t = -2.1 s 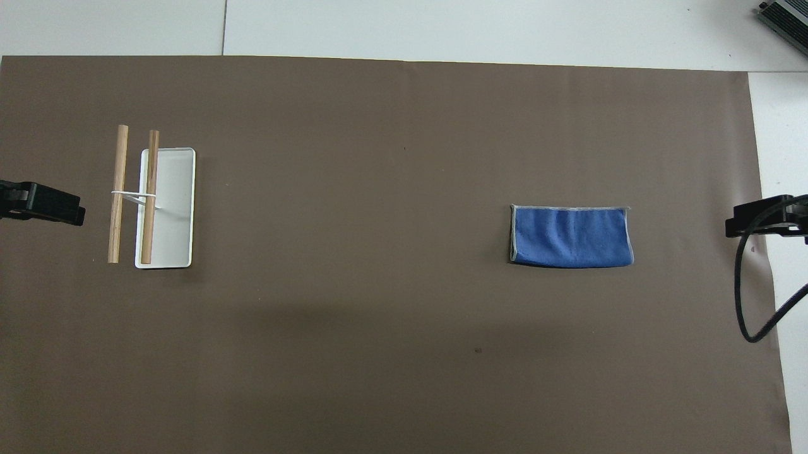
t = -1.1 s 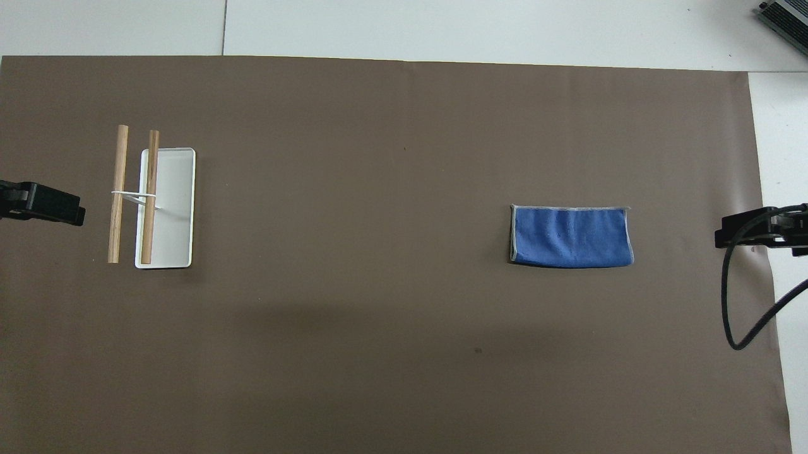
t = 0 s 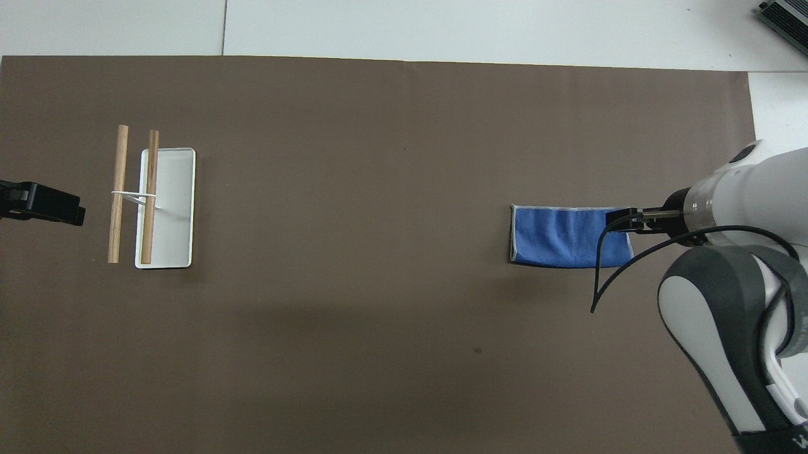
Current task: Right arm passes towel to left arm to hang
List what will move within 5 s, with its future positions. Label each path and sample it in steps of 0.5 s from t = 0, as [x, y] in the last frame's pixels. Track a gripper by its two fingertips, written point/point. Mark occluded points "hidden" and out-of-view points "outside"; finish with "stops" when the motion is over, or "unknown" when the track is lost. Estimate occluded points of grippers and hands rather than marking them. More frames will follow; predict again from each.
blue towel: [571, 237] [571, 237] [571, 237] [571, 237] [571, 237] [570, 236] [566, 235] [547, 227] [511, 203] [469, 185] [431, 181]
robot's right gripper: [667, 226]/[611, 225] [645, 225]/[592, 225] [603, 227]/[556, 228] [597, 232]/[554, 232] [591, 228]/[549, 228] [590, 228]/[549, 230] [574, 229]/[562, 230] [556, 221]/[554, 221] [523, 194]/[521, 194] [484, 171]/[482, 171] [436, 175]/[435, 174]

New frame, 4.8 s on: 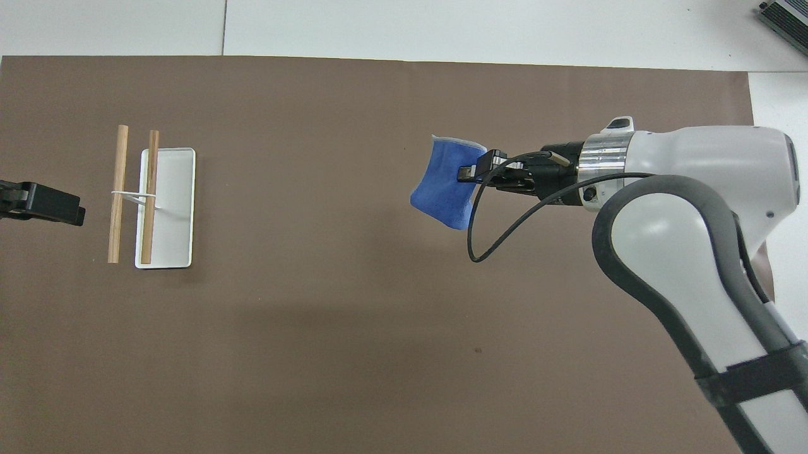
blue towel: [448, 183] [413, 179] [402, 176] [391, 174] [384, 175] [378, 177] [364, 179] stops
robot's left gripper: [75, 216]/outside [75, 216]/outside [75, 216]/outside [75, 216]/outside [86, 216]/[11, 209] [158, 186]/[100, 201] [260, 176]/[215, 218] [316, 183]/[289, 236] [336, 168]/[326, 224] [331, 153]/[332, 202] [331, 169]/[331, 172]
robot's right gripper: [461, 175]/[459, 174] [429, 171]/[428, 170] [417, 167]/[415, 166] [404, 166]/[403, 165] [398, 167]/[397, 166] [392, 169]/[391, 168] [379, 171]/[378, 169] [373, 172]/[372, 170] stops

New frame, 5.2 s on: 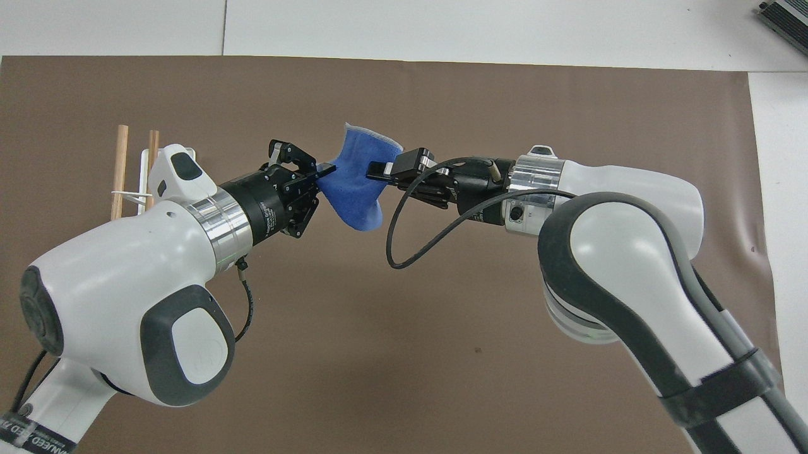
blue towel: [357, 177] [343, 191] [250, 155] [178, 156] [139, 163] [127, 170] [126, 176] [134, 175] [148, 175] stops
robot's left gripper: [328, 166]/[328, 168] [318, 160]/[318, 162] [219, 122]/[219, 124] [130, 125]/[131, 126] [88, 138]/[90, 140] [63, 154]/[65, 155] [45, 163]/[56, 170] [16, 152]/[68, 187] [4, 143]/[59, 180] [28, 137]/[74, 182] [92, 117]/[109, 177]
robot's right gripper: [371, 172]/[370, 170] [403, 168]/[381, 147] [483, 164]/[440, 154] [553, 172]/[501, 166] [658, 184]/[598, 175] [771, 210]/[703, 198] outside/[741, 206] outside/[739, 204] outside/[738, 209] stops

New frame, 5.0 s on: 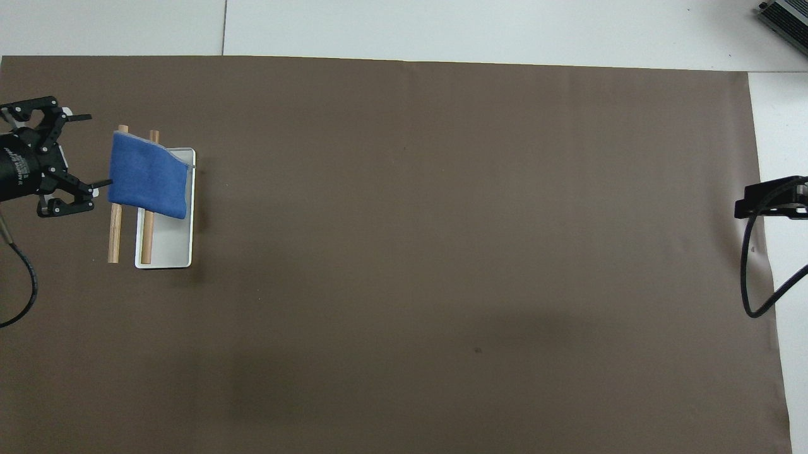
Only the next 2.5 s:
robot's left gripper: [84, 118]/[104, 177] [168, 95]/[147, 154] [153, 96]/[98, 130] [144, 173]/[72, 174] [135, 204]/[62, 196] [121, 219]/[46, 210]

